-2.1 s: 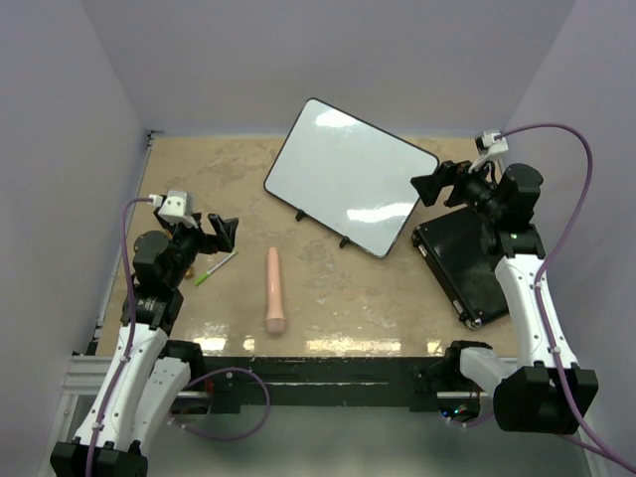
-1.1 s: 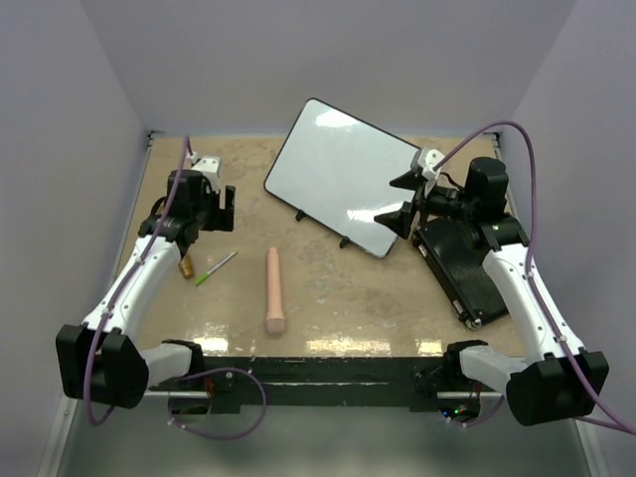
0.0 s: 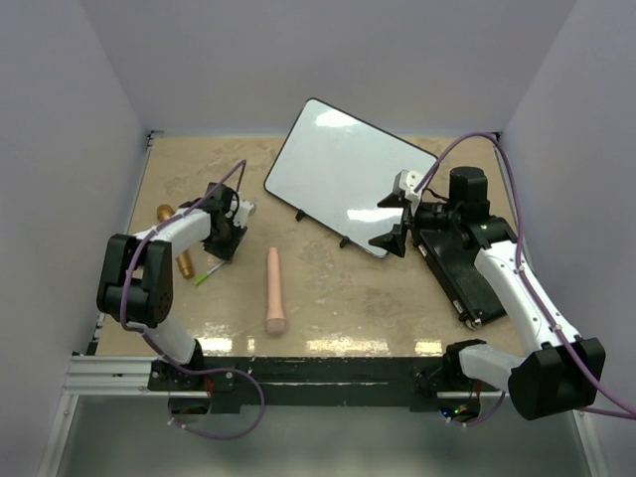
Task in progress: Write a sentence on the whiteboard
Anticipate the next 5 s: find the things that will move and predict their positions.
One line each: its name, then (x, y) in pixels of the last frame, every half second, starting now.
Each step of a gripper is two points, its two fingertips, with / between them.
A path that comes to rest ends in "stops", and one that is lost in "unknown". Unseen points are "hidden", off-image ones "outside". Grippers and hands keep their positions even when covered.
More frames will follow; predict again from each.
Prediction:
white marker pen: (218, 267) (229, 247) (242, 218) (282, 224) (311, 229) (310, 226) (308, 223) (309, 230) (312, 249) (313, 262) (311, 268)
green marker cap: (201, 280) (218, 265) (241, 241) (293, 245) (332, 250) hidden hidden hidden hidden hidden (291, 272)
robot's left gripper: (223, 257)/(231, 261) (228, 258)/(228, 258) (242, 206)/(242, 206) (309, 230)/(309, 230) (302, 219)/(302, 219) (302, 219)/(302, 219) (300, 222)/(300, 222) (263, 209)/(287, 238) (307, 253)/(317, 285) (307, 265)/(314, 290) (304, 262)/(310, 286)
robot's right gripper: (370, 240)/(379, 205) (370, 240)/(379, 205) (359, 247)/(364, 212) (326, 239)/(330, 210) (324, 245)/(328, 222) (318, 250)/(320, 235) (319, 246)/(319, 244) (339, 235)/(340, 232) (340, 257)/(339, 253) (337, 264)/(336, 261) (333, 270)/(331, 267)

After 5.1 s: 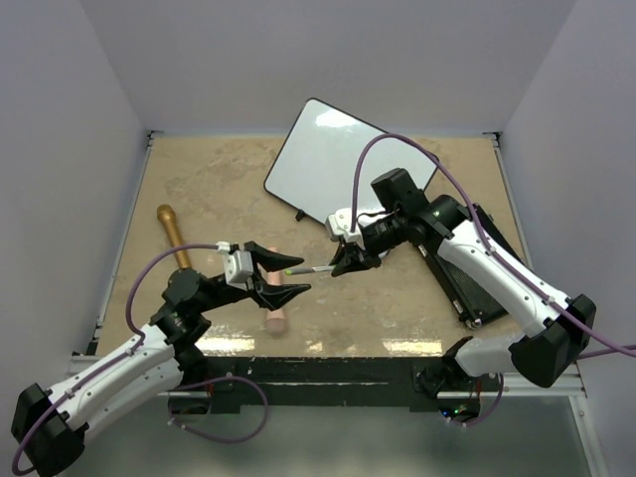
green marker cap: (291, 272) (287, 267) (286, 267) (303, 265) (327, 263) (329, 268) stops
robot's left gripper: (304, 261)/(310, 285) (308, 263)/(313, 280) (313, 261)/(317, 272) (314, 264)/(316, 268) (309, 262)/(311, 266) (309, 265)/(312, 270) (311, 262)/(316, 276) (312, 269)/(316, 280) (314, 267)/(317, 276) stops
robot's right gripper: (332, 271)/(331, 267) (328, 269)/(327, 266) (326, 268)/(325, 265) (326, 269)/(325, 265) (329, 281)/(322, 256) (325, 274)/(323, 269) stops

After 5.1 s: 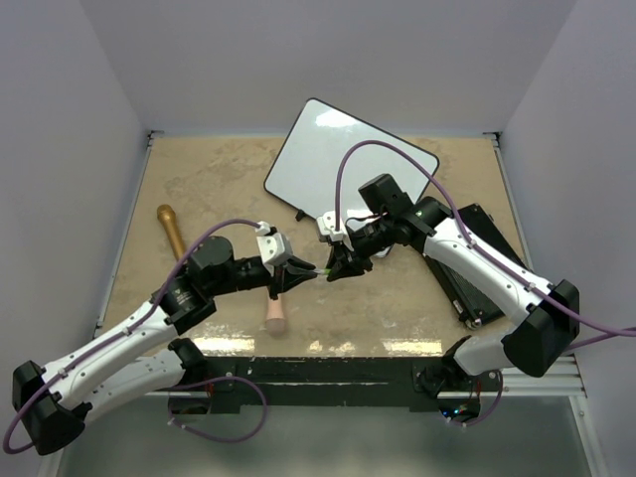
white marker pen: (307, 271) (305, 275) (306, 275) (289, 265) (274, 254) (265, 250) (262, 249) stops
green marker cap: (328, 271) (325, 272) (326, 273) (368, 276) hidden hidden (411, 261) stops
robot's left gripper: (316, 270)/(317, 273) (308, 273)/(309, 275) (308, 272)/(309, 275) (286, 259)/(287, 262) (276, 249)/(278, 252) (266, 247)/(268, 249) stops
robot's right gripper: (328, 279)/(326, 272) (328, 285)/(322, 264) (324, 278)/(323, 274) (374, 279)/(373, 276) (400, 269)/(401, 265) (413, 261)/(415, 258) (412, 272)/(424, 253) (419, 206)/(443, 196) (406, 191)/(425, 195) (389, 185)/(399, 188) (394, 184)/(402, 188)

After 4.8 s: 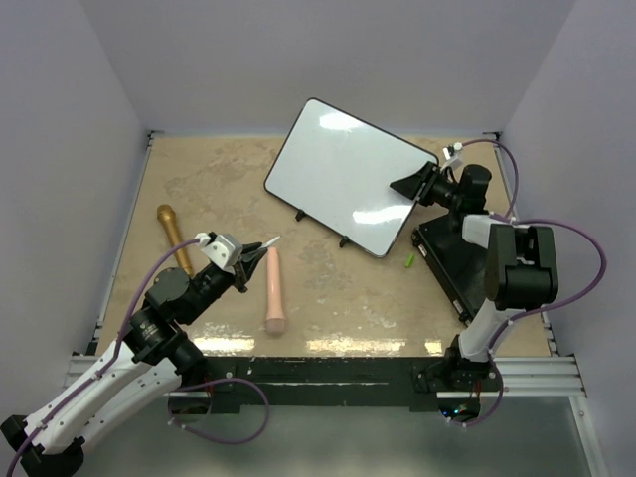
white marker pen: (259, 248) (259, 248) (259, 245) (259, 237) (257, 233) (258, 246) (266, 244) (262, 223) (264, 218) (263, 219) (258, 222)
black-framed whiteboard: (350, 177) (350, 177) (352, 165) (345, 165) (338, 189) (346, 211) stops
robot's left gripper: (264, 245)/(267, 247) (264, 245)/(267, 247) (264, 245)/(266, 247) (263, 235)/(266, 237) (254, 231)/(256, 234) (257, 246)/(259, 248) (272, 244)/(274, 245) (260, 217)/(263, 219) (263, 216)/(264, 217) (261, 221)/(263, 222) (256, 223)/(258, 224)
robot's right gripper: (392, 183)/(400, 187) (395, 184)/(400, 186) (396, 178)/(396, 179) (395, 158)/(395, 158) (394, 189)/(395, 188) (404, 207)/(404, 206) stops

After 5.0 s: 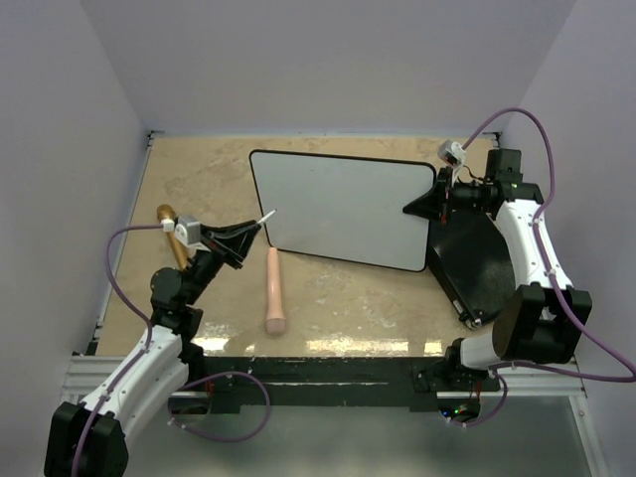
white marker pen: (258, 222) (249, 216) (252, 213) (255, 207) (258, 208) stops
robot's left gripper: (256, 223)/(258, 224) (246, 218)/(248, 219) (251, 212)/(252, 213) (255, 207)/(257, 208) (257, 208)/(259, 209) stops

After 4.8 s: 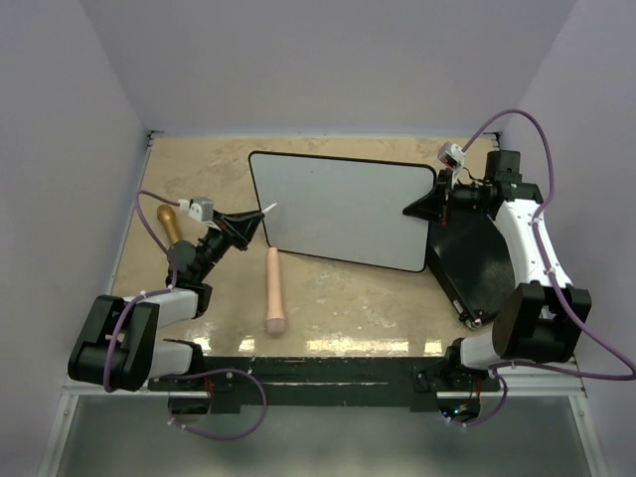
white marker pen: (260, 214) (260, 207) (259, 200) (259, 201) (259, 201) (258, 210) (258, 220) (259, 212) (260, 200) (260, 201) (260, 208)
robot's left gripper: (260, 212)/(262, 213) (260, 208)/(261, 209) (259, 199)/(261, 200) (258, 200)/(260, 201) (259, 200)/(261, 201) (259, 209)/(261, 210) (259, 221)/(261, 221) (258, 211)/(260, 212) (259, 198)/(261, 199) (259, 200)/(261, 201) (260, 204)/(262, 205)

